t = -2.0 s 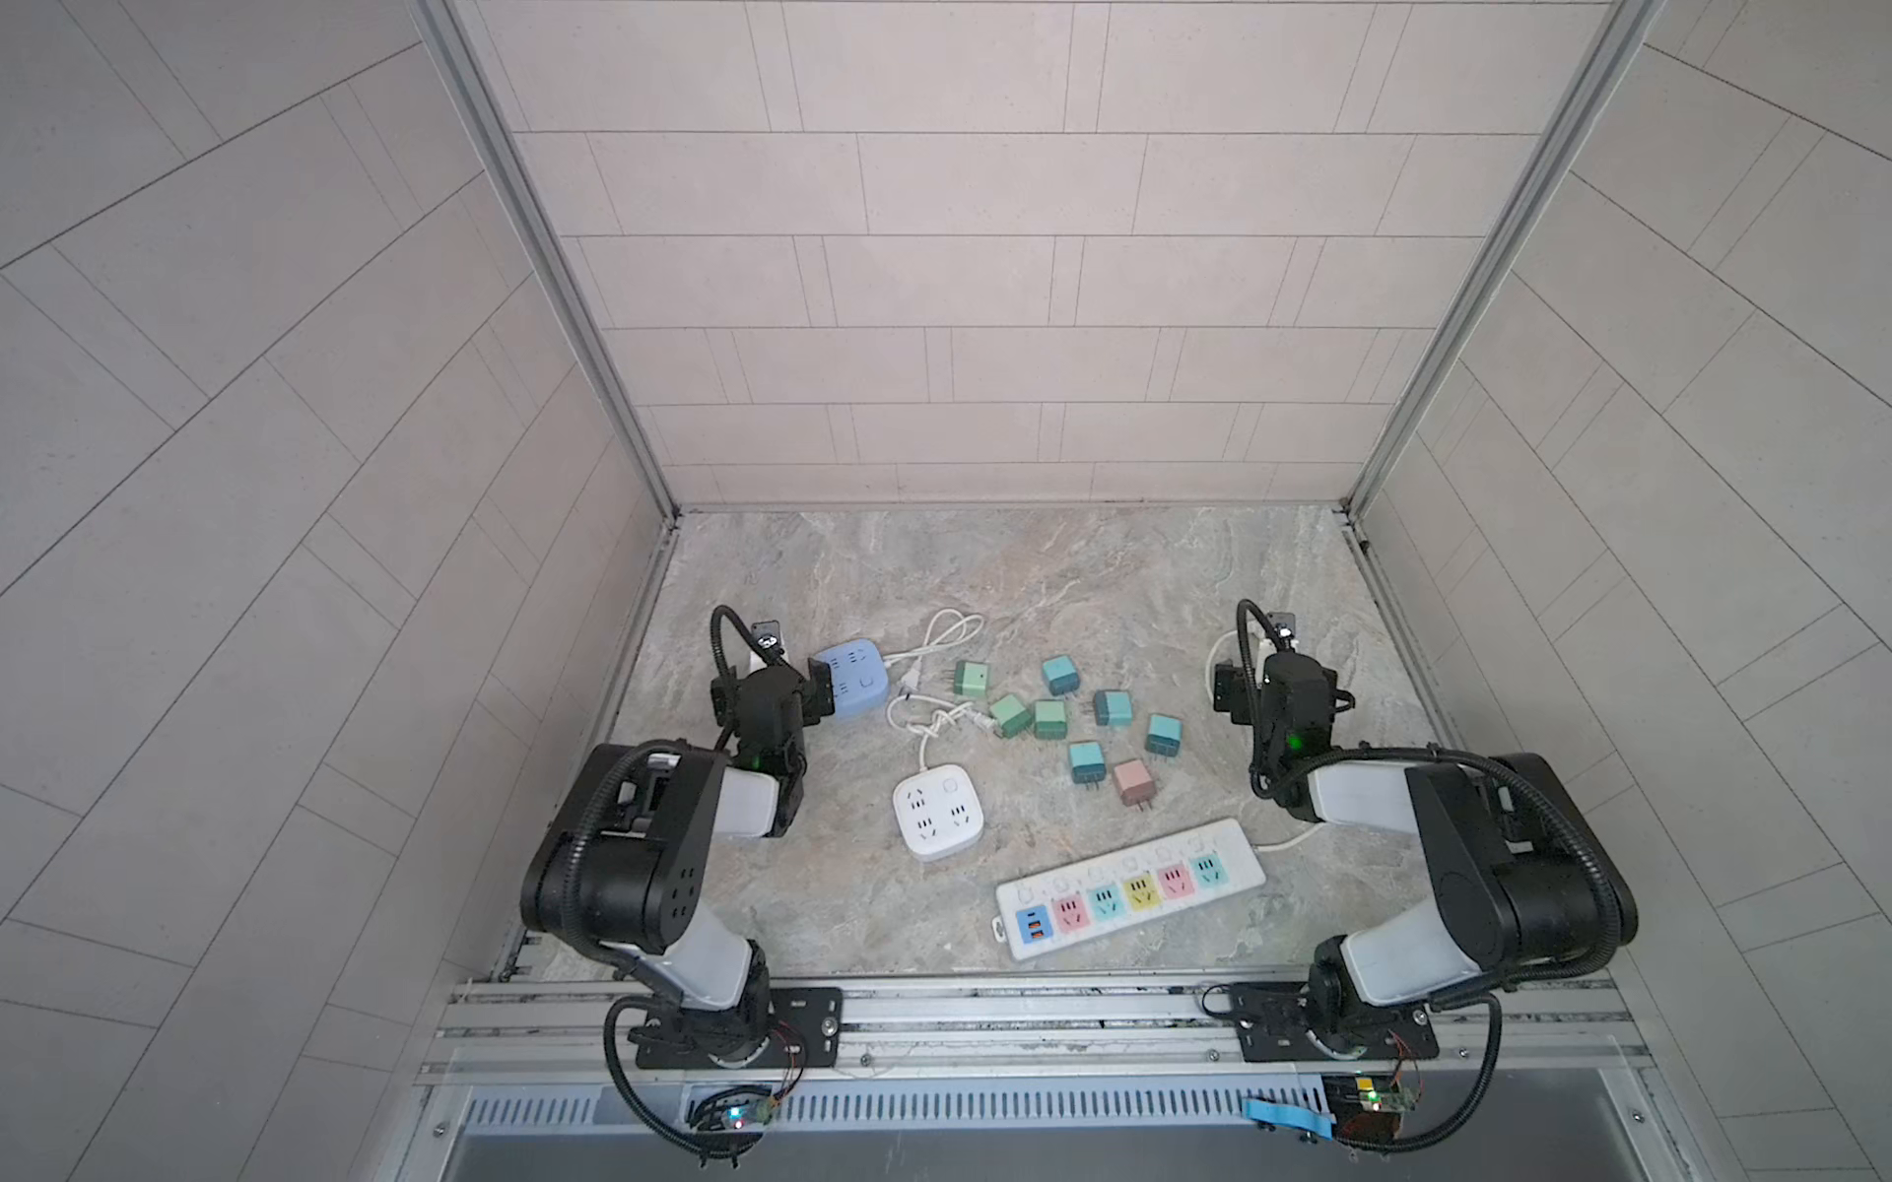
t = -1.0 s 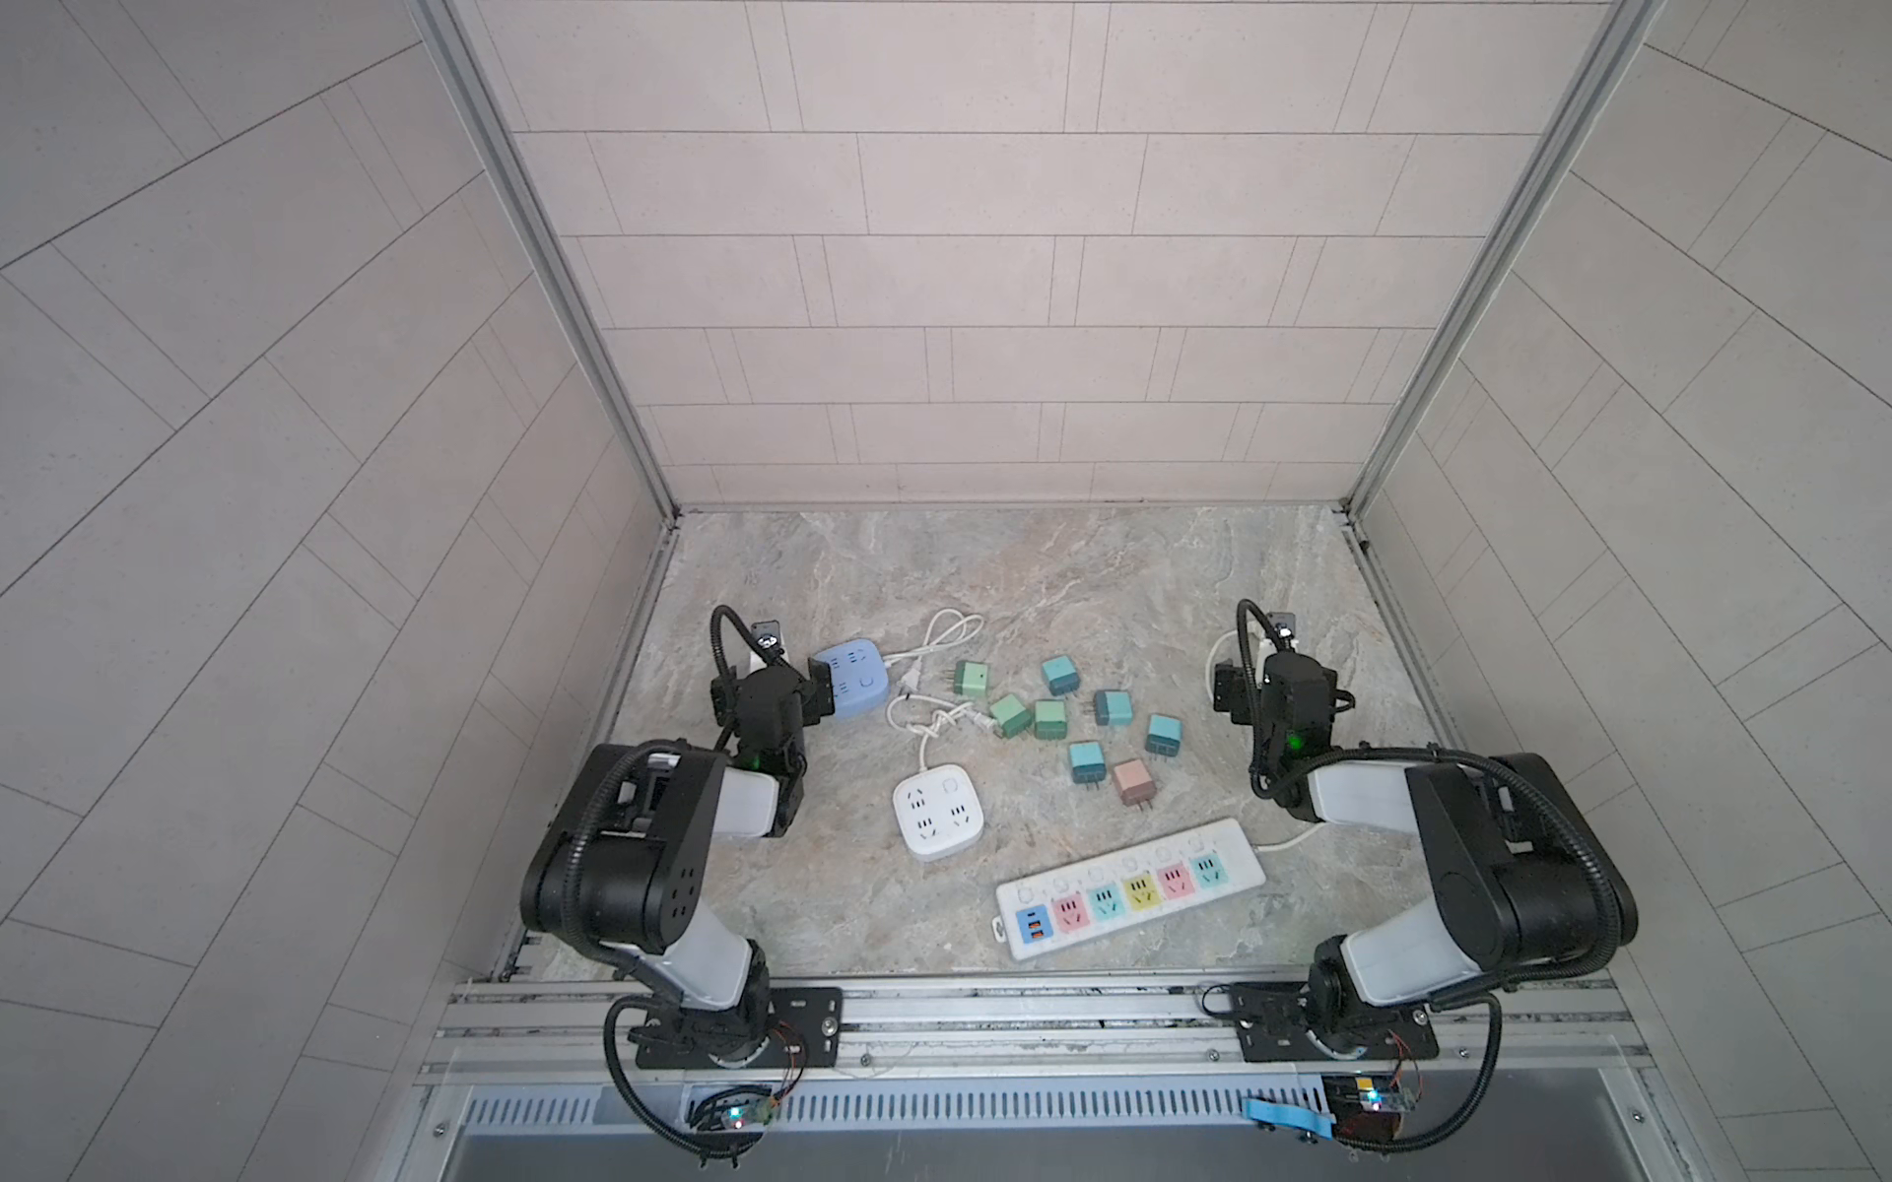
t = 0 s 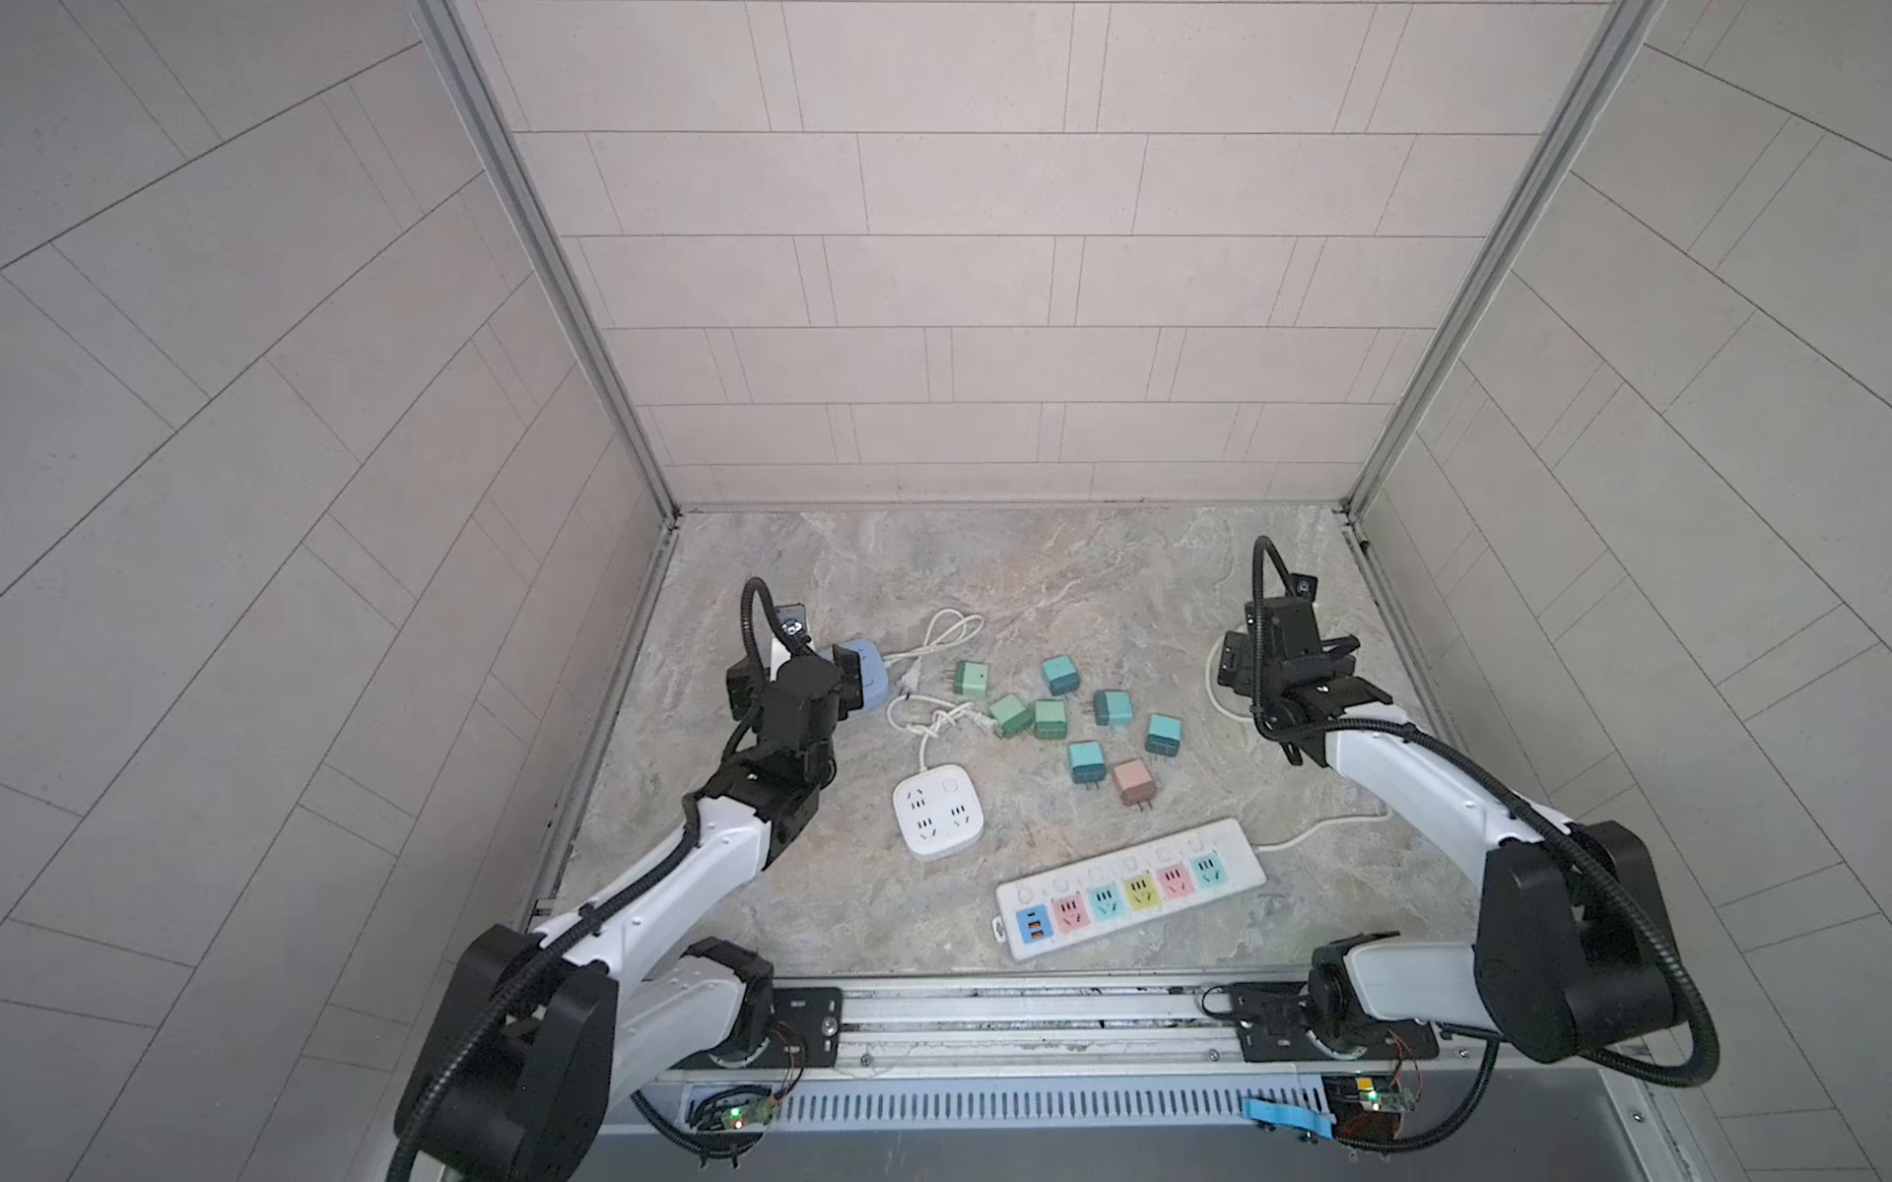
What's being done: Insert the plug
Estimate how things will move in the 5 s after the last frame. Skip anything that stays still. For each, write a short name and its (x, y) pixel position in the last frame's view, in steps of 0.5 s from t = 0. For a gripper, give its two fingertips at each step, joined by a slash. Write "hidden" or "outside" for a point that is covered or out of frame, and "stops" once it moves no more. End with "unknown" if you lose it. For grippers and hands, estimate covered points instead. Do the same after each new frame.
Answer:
pink cube plug: (1132, 780) (1132, 780) (1132, 780) (1132, 780) hidden hidden hidden hidden hidden (1165, 715) (1115, 730)
left gripper: (745, 668)/(851, 659) (727, 698)/(835, 675) (725, 714)/(832, 688) (755, 703)/(854, 695) (769, 698)/(867, 695) (772, 697)/(869, 694) (772, 697)/(869, 694) (770, 696)/(868, 693) (793, 686)/(886, 695) (860, 674)/(937, 712) (928, 736)/(970, 762)
right gripper: (1227, 650)/(1333, 656) (1252, 687)/(1355, 683) (1243, 713)/(1340, 701) (1167, 715)/(1253, 703) (1123, 750)/(1199, 734) (1112, 784)/(1180, 762) (1106, 788)/(1169, 768) (1105, 779)/(1148, 765) (1121, 756)/(1163, 742) (1144, 724)/(1188, 706) (1097, 742)/(1132, 718)

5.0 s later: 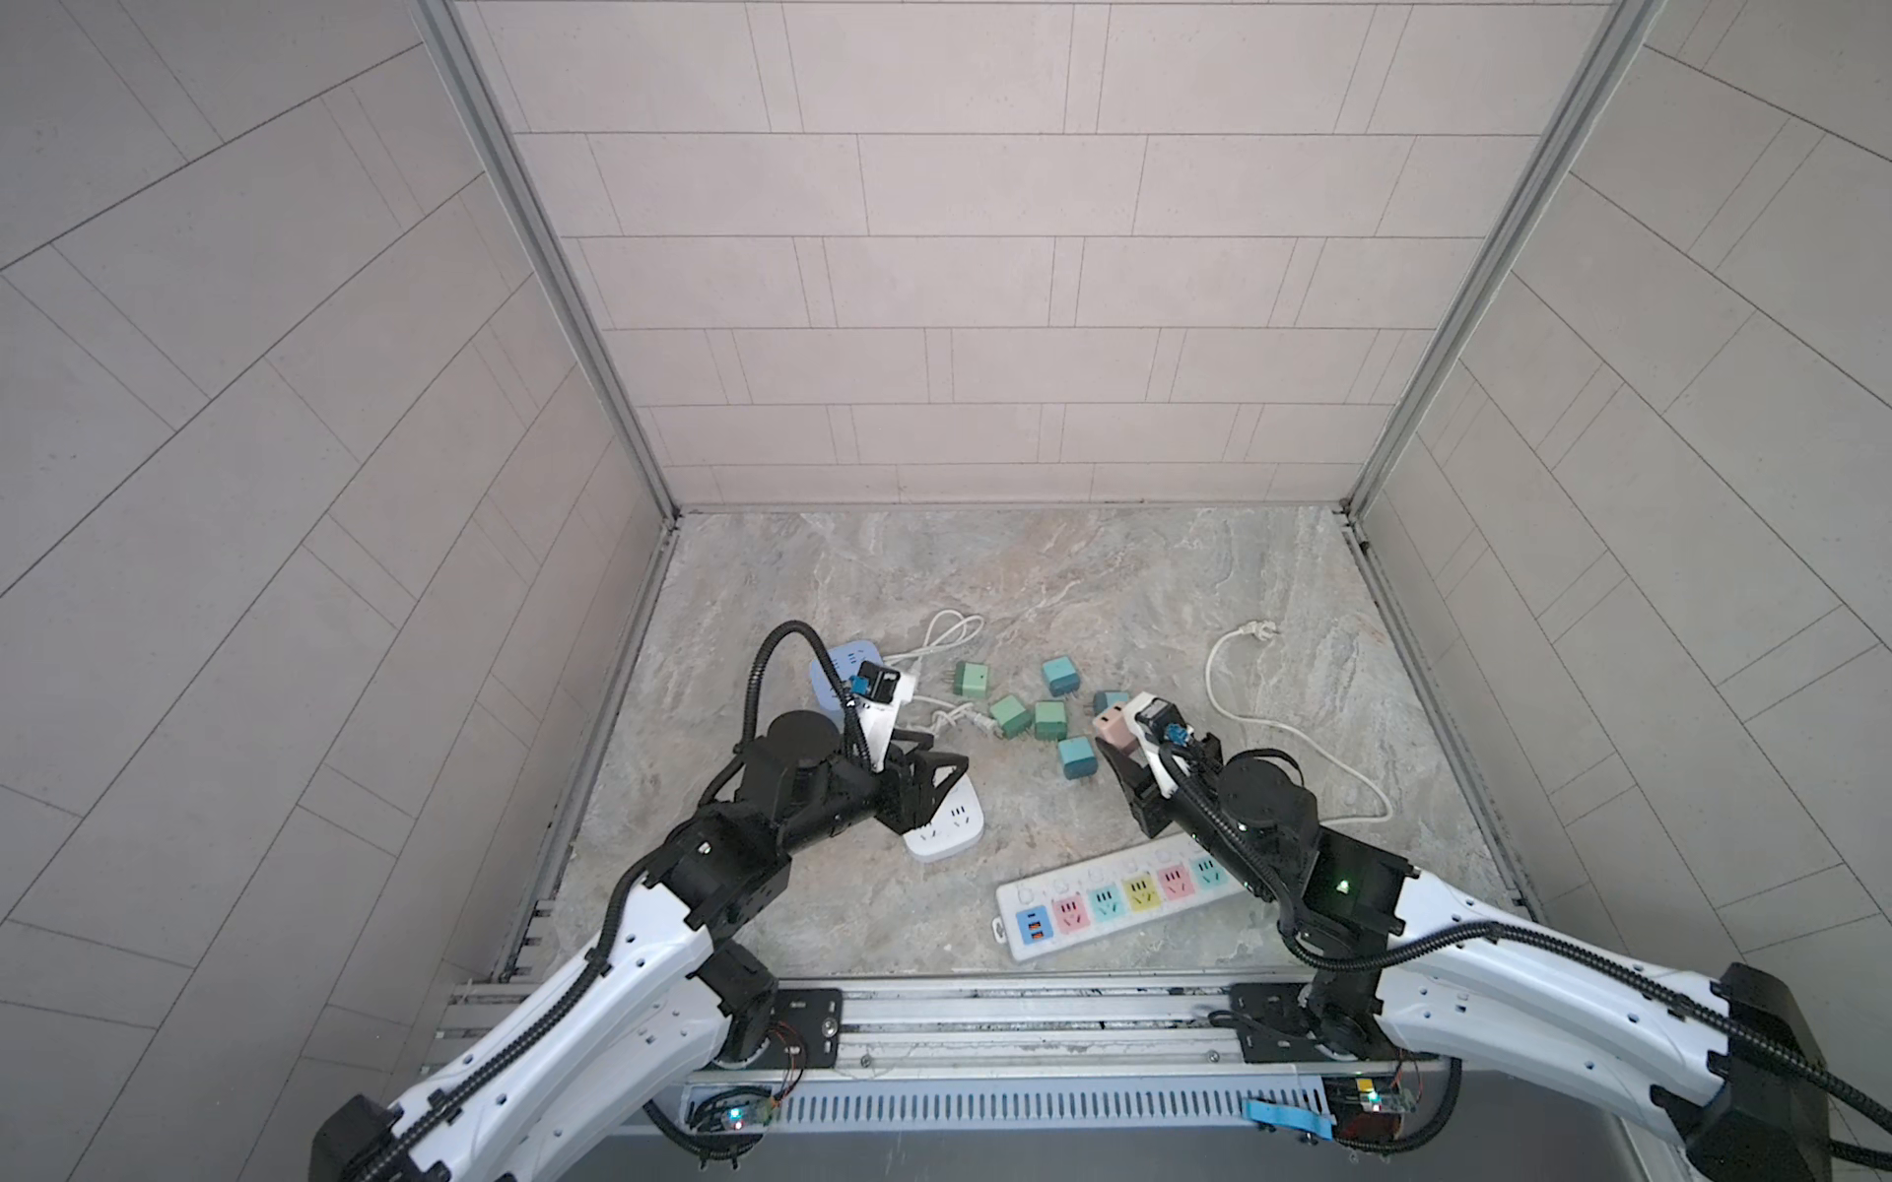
pink cube plug: (1115, 730) (1088, 759) (1061, 782) (1055, 786) (1057, 784) (1052, 777) (1038, 762) hidden hidden hidden hidden
left gripper: (928, 736)/(970, 762) (984, 762)/(1014, 795) (1024, 782)/(1048, 817) (1036, 772)/(1062, 805) (1042, 770)/(1064, 798) (1040, 765)/(1062, 789) (1038, 758)/(1065, 784) (1067, 776)/(1090, 803) (1097, 794)/(1115, 821) (1165, 826)/(1179, 854) (1211, 844)/(1220, 875)
right gripper: (1097, 742)/(1132, 718) (1070, 768)/(1109, 745) (1050, 798)/(1074, 767) (1046, 804)/(1067, 771) (1046, 804)/(1069, 770) (1050, 806)/(1084, 756) (1092, 796)/(1149, 722) (1175, 760)/(1236, 709) (1257, 725)/(1322, 697) (1290, 727)/(1351, 699) (1306, 734)/(1361, 707)

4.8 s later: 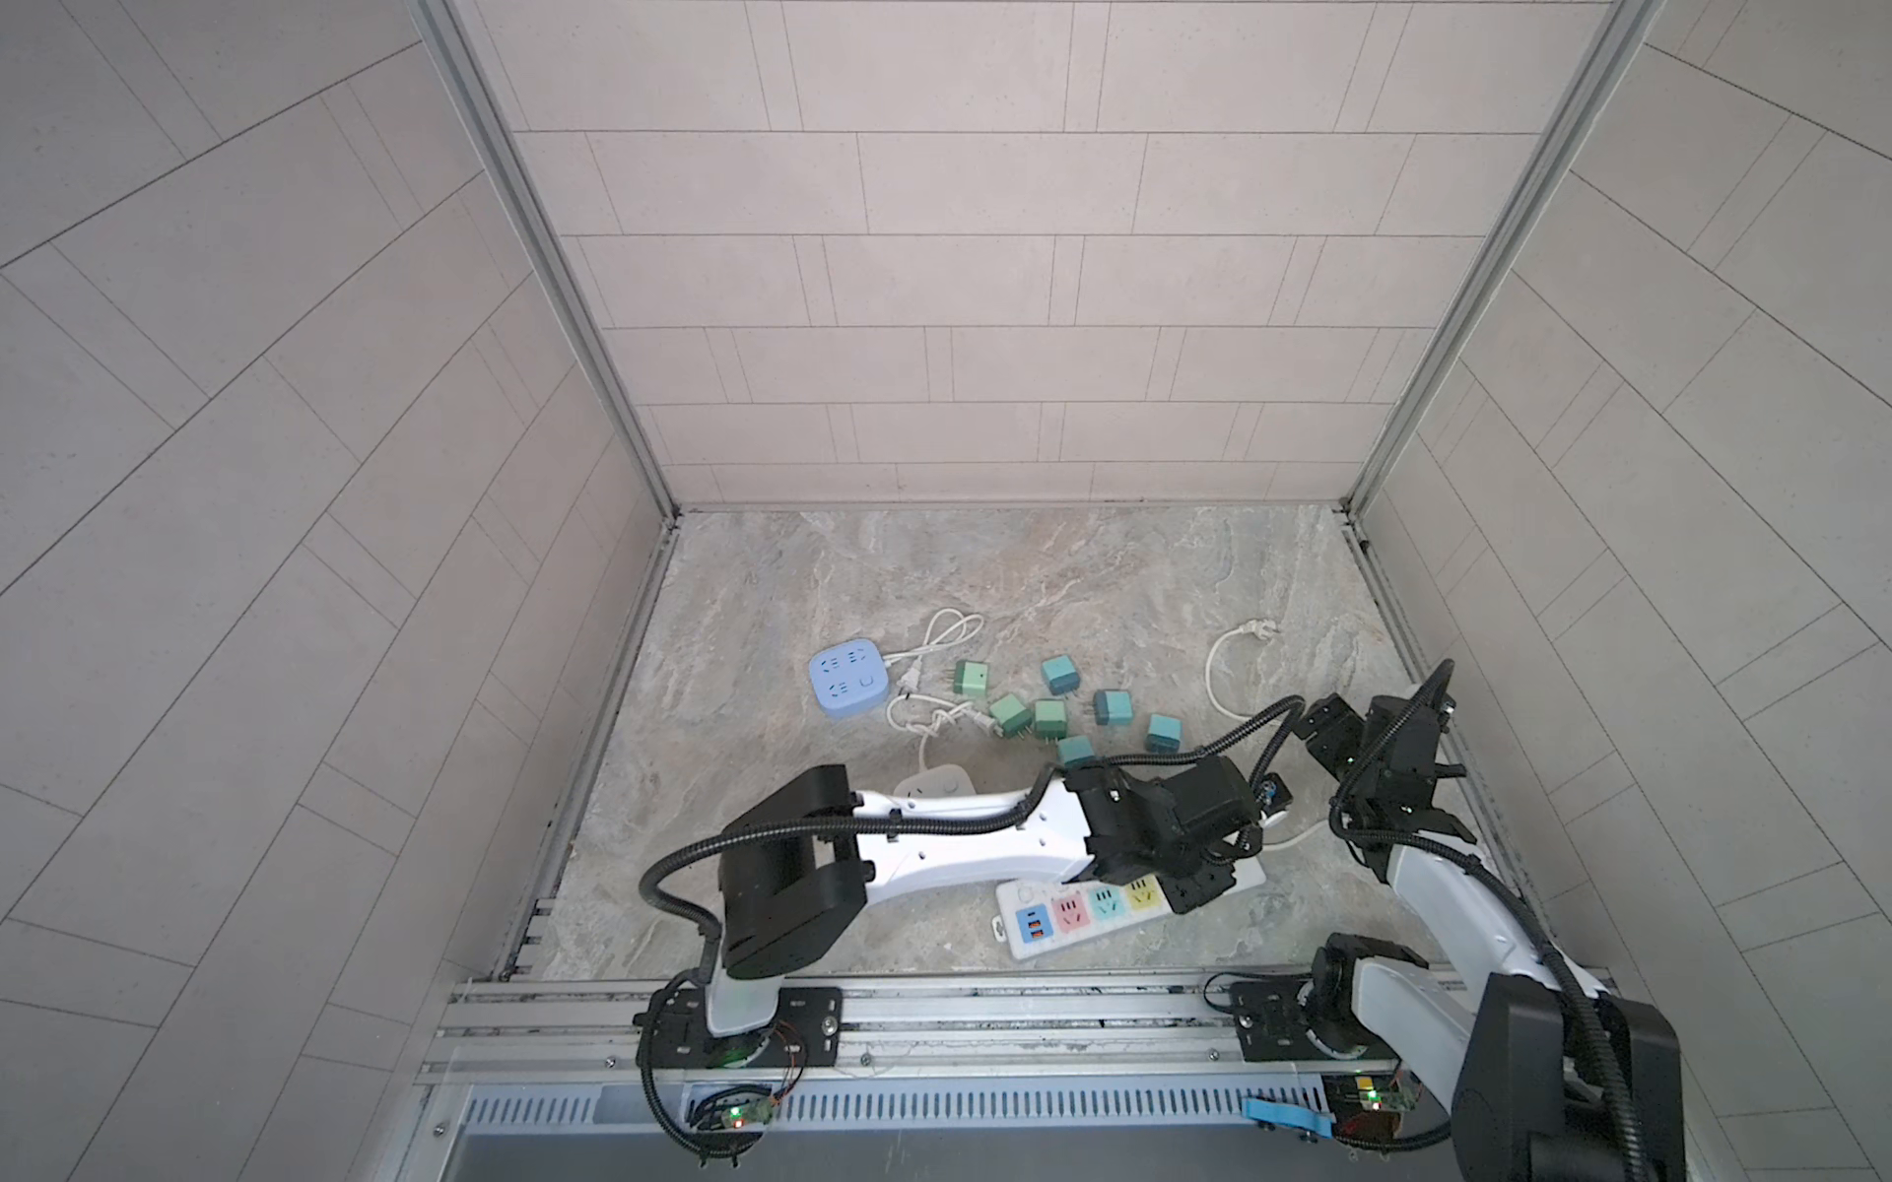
left gripper: (1212, 845)/(1221, 875) (1210, 843)/(1218, 875) (1209, 842)/(1218, 875) (1207, 842)/(1218, 872) (1205, 841)/(1217, 870) (1203, 839)/(1215, 869) (1199, 826)/(1218, 869) (1194, 789)/(1218, 841) (1057, 764)/(1104, 804) (967, 749)/(1029, 779) (984, 759)/(1045, 794)
right gripper: (1298, 730)/(1354, 703) (1319, 740)/(1372, 714) (1324, 744)/(1377, 718) (1324, 745)/(1378, 718) (1324, 745)/(1378, 718) (1324, 745)/(1378, 718) (1324, 745)/(1378, 718) (1322, 745)/(1378, 718) (1277, 734)/(1331, 707) (1196, 722)/(1260, 702) (1148, 723)/(1217, 710)

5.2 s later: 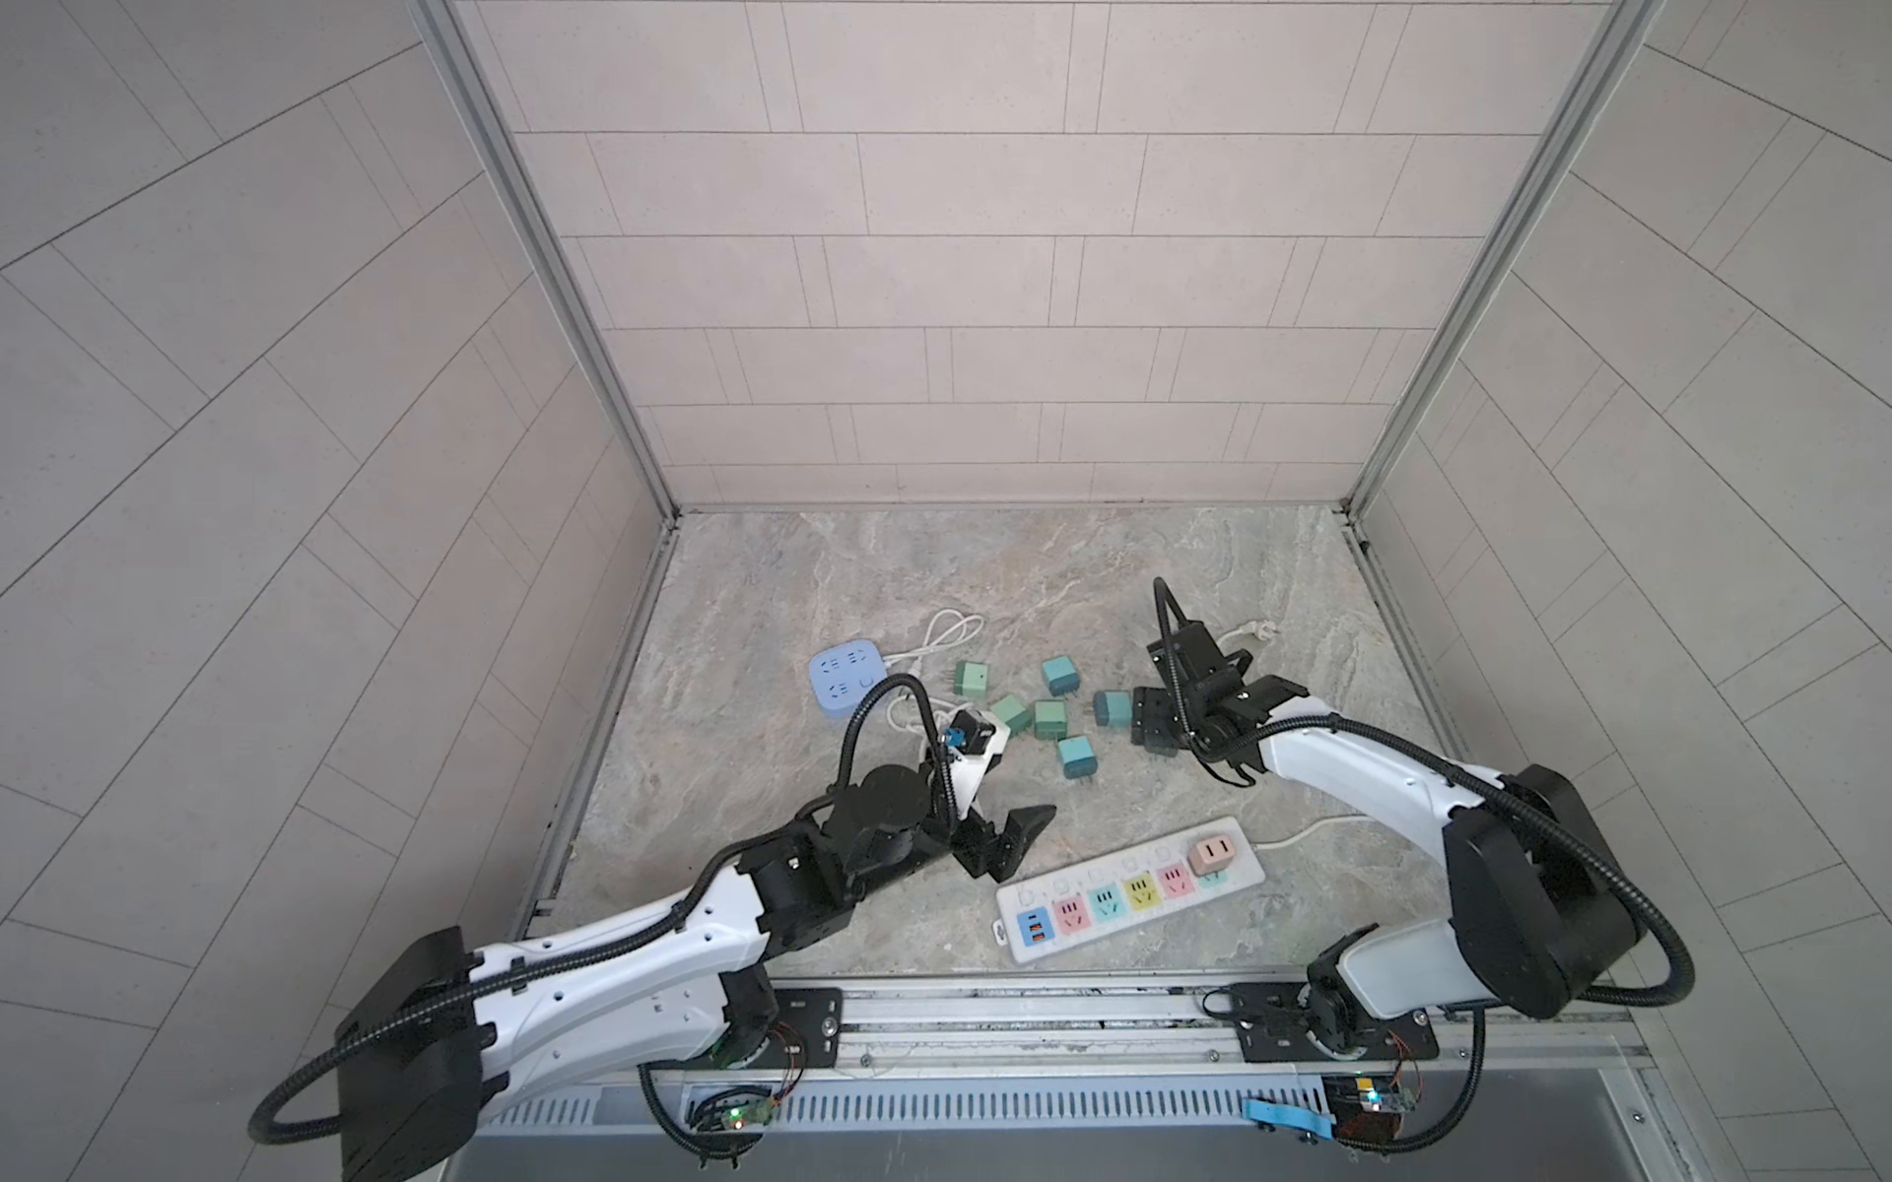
teal cube plug: hidden hidden hidden hidden hidden hidden (1123, 712) (1104, 779) (1081, 775) stops
left gripper: (996, 768)/(1055, 807) (1005, 771)/(1067, 810) (1005, 768)/(1064, 807) (1003, 766)/(1062, 804) (1002, 765)/(1061, 804) (1002, 759)/(1064, 801) (990, 718)/(1041, 754) (1000, 731)/(1051, 768) (1032, 748)/(1071, 793) (1051, 754)/(1080, 800) (1060, 754)/(1087, 794)
right gripper: (1138, 727)/(1206, 715) (1129, 733)/(1194, 724) (1129, 736)/(1186, 727) (1134, 736)/(1180, 729) (1135, 736)/(1177, 730) (1126, 742)/(1168, 736) (1106, 724)/(1144, 703) (1086, 795)/(1119, 761) (1067, 798)/(1084, 754) stops

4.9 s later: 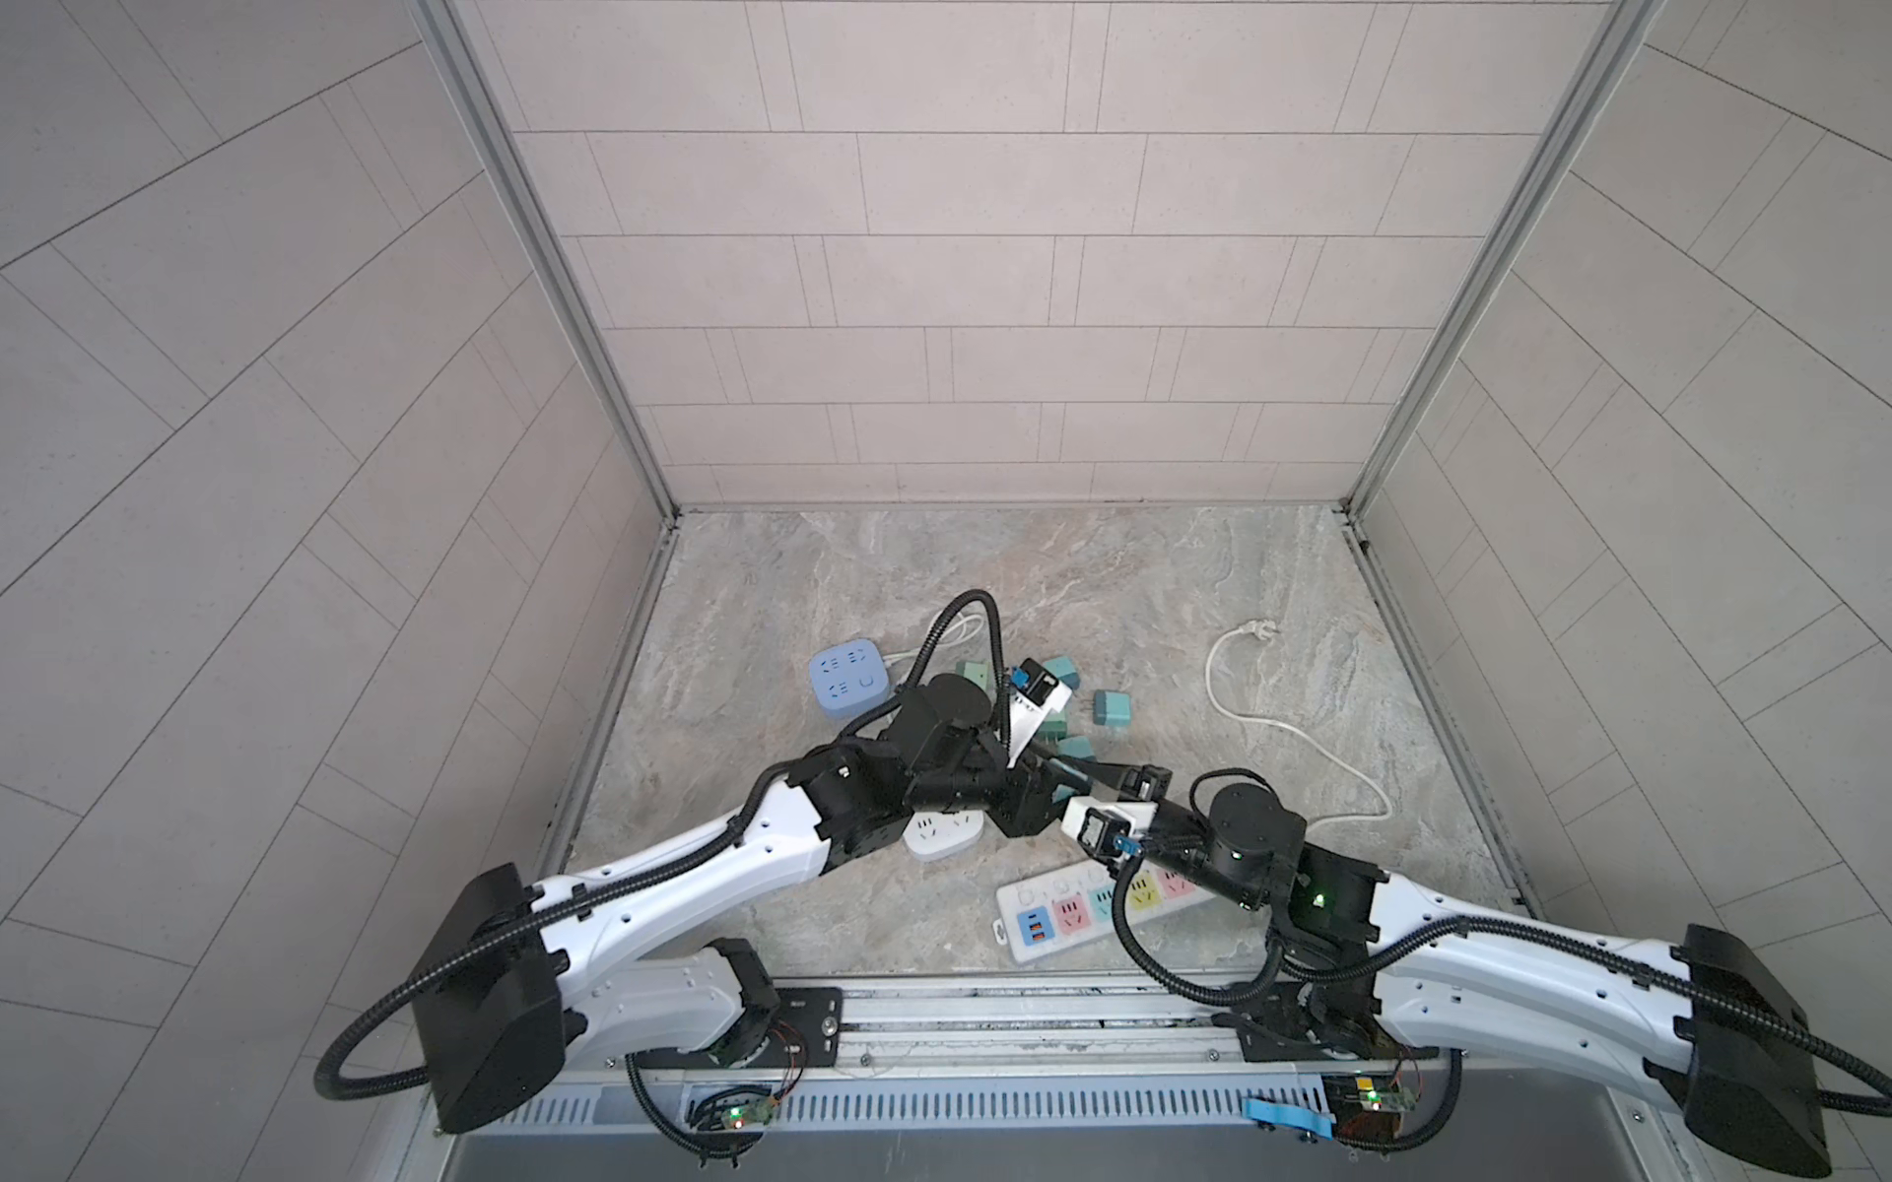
teal cube plug: (1070, 777) (1070, 777) (1070, 777) (1070, 775) (1073, 762) (1029, 748) (1072, 799) hidden hidden hidden hidden
left gripper: (1058, 754)/(1085, 795) (1067, 756)/(1097, 789) (1061, 756)/(1086, 793) (1058, 760)/(1080, 791) (1058, 748)/(1085, 777) (1014, 735)/(1043, 762) (1057, 785)/(1075, 819) (1139, 847)/(1151, 881) (1172, 826)/(1184, 859) (1182, 810)/(1194, 842) (1185, 819)/(1197, 852)
right gripper: (1061, 798)/(1076, 759) (1061, 798)/(1076, 759) (1061, 798)/(1076, 759) (1060, 800)/(1074, 758) (1046, 816)/(1082, 727) (1177, 688)/(1249, 663) (1241, 704)/(1316, 681) (1269, 725)/(1339, 696) (1286, 733)/(1350, 701) stops

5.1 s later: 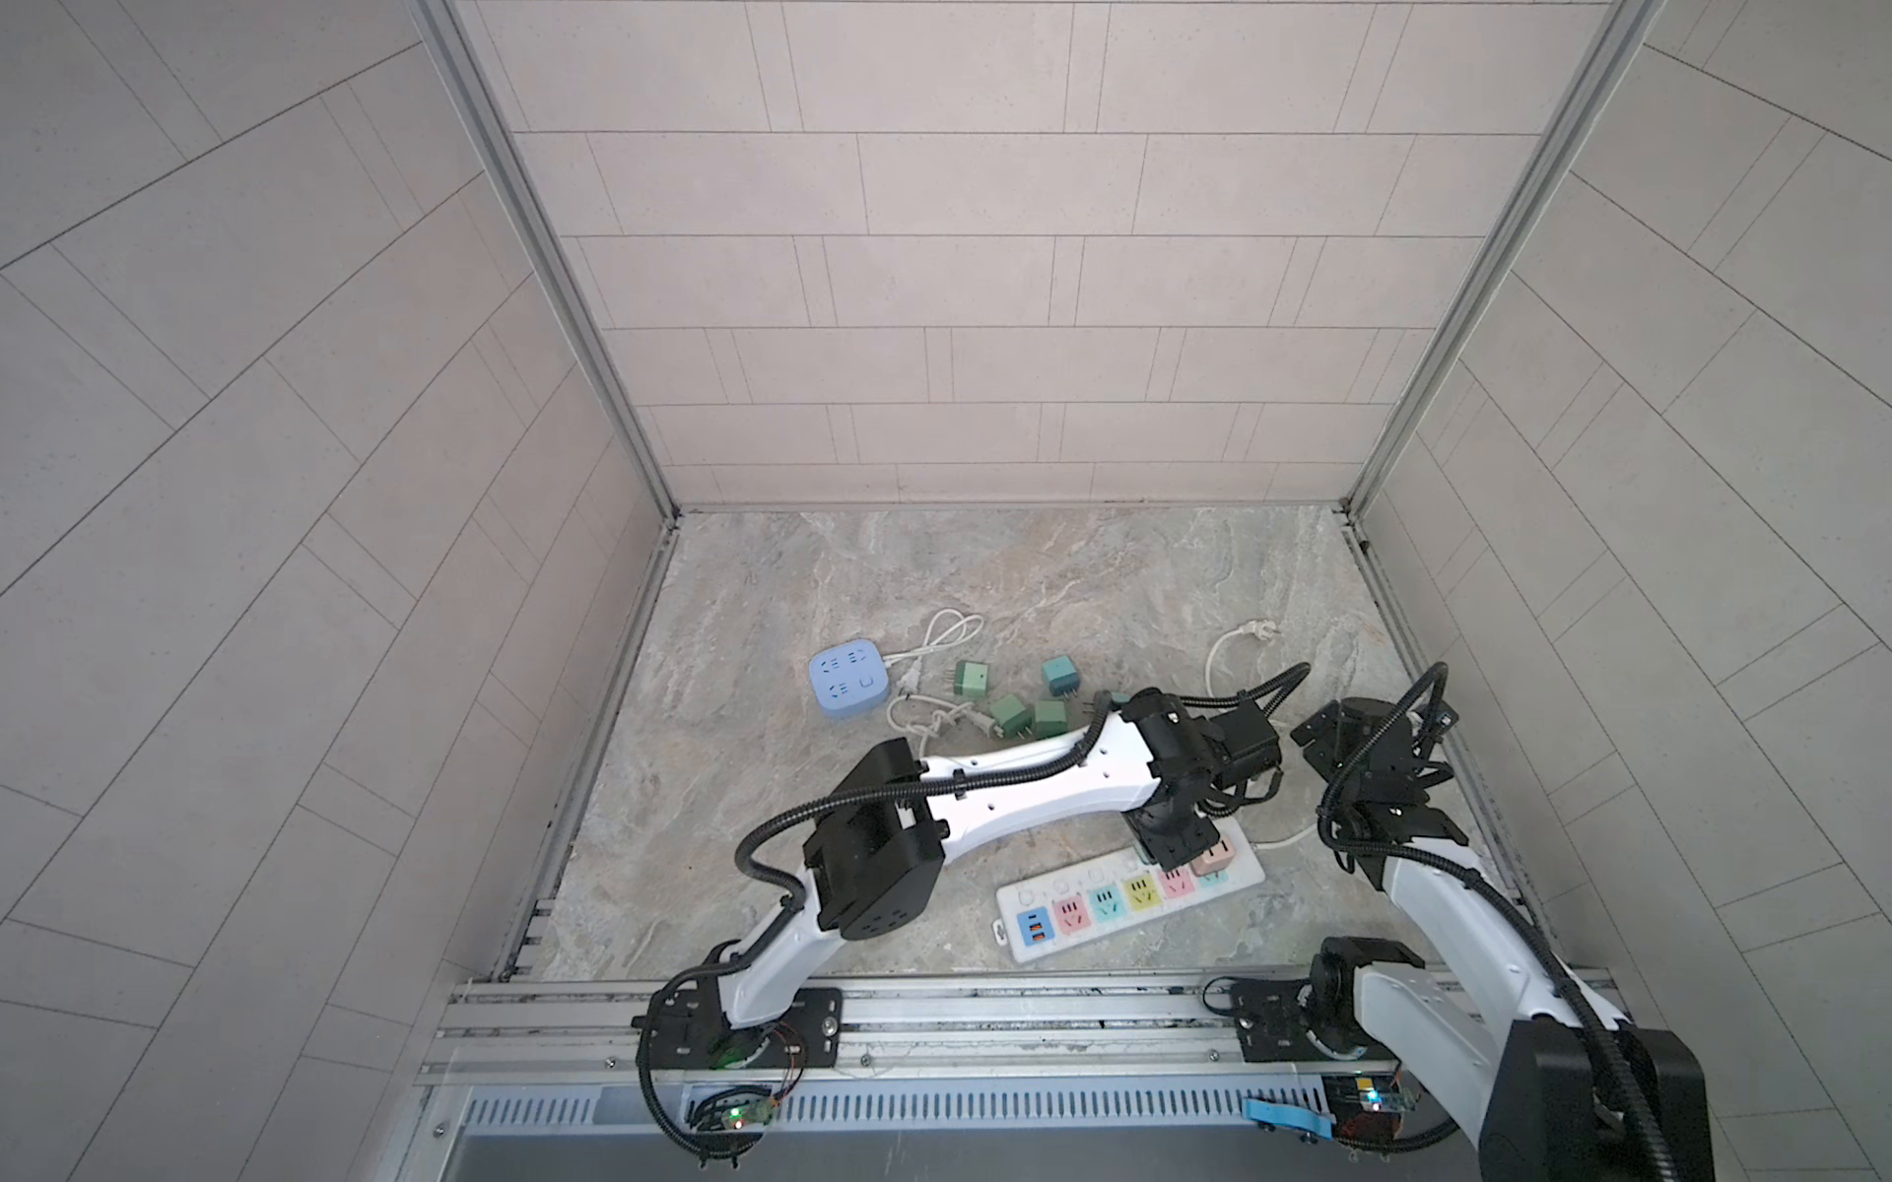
left gripper: (1186, 821)/(1197, 854) (1182, 845)/(1194, 881) (1179, 845)/(1191, 881) (1174, 848)/(1186, 881) (1171, 851)/(1183, 883) (1172, 852)/(1184, 884) (1154, 837)/(1170, 871) (1071, 772)/(1100, 815) (914, 751)/(973, 776) (718, 765)/(816, 762) (792, 756)/(857, 771)
right gripper: (1292, 736)/(1354, 703) (1292, 736)/(1354, 703) (1292, 736)/(1354, 703) (1292, 736)/(1354, 703) (1295, 738)/(1357, 706) (1299, 743)/(1362, 710) (1299, 746)/(1364, 711) (1282, 739)/(1355, 708) (1210, 734)/(1287, 706) (1085, 736)/(1162, 712) (1049, 748)/(1120, 727)

